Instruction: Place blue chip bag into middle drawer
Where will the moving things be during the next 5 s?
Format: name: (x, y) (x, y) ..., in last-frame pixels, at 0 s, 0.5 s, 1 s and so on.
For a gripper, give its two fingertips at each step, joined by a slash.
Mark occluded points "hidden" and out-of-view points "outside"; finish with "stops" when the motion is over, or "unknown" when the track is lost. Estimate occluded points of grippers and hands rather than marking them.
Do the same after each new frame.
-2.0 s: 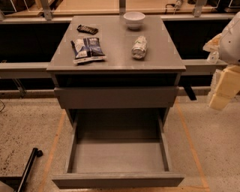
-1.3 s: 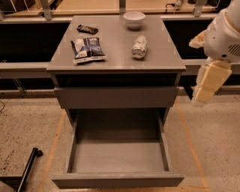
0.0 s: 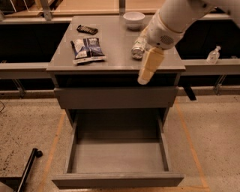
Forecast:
blue chip bag: (88, 51) (88, 51) (88, 51) (88, 51) (88, 51) (88, 51) (88, 51) (88, 51) (88, 51) (86, 48) (87, 44)
robot gripper with tan fingers: (142, 82)/(141, 35) (124, 74)/(124, 32) (111, 72)/(113, 32) (97, 69)/(101, 33) (91, 67)/(97, 35) (88, 67)/(97, 36) (87, 64)/(97, 38) (85, 63)/(95, 40) (80, 63)/(93, 42) (81, 59)/(90, 43) (85, 52)/(88, 45)

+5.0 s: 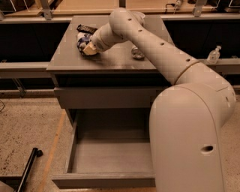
blue chip bag: (87, 44) (88, 47) (90, 50) (98, 56) (112, 69) (113, 69) (111, 78) (119, 103) (124, 116) (127, 123) (126, 129)
robot gripper with tan fingers: (85, 52)/(88, 45) (87, 52)/(90, 45) (89, 52)/(92, 45) (99, 59)/(102, 51) (117, 72)/(119, 60) (117, 72)/(119, 61) (117, 81)/(119, 69) (124, 105)/(125, 94) (129, 118)/(130, 108) (134, 125)/(134, 116) (133, 132)/(133, 124)

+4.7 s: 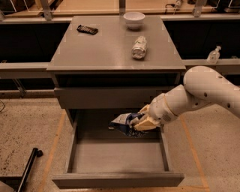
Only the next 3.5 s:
blue chip bag: (128, 125) (124, 132) (123, 138) (124, 143) (126, 146) (128, 149) (129, 151) (129, 152)
robot gripper with tan fingers: (135, 128)/(135, 119) (131, 135)/(132, 126) (131, 141)/(131, 133) (132, 147)/(132, 138) (133, 150)/(134, 142) (135, 154)/(136, 146) stops

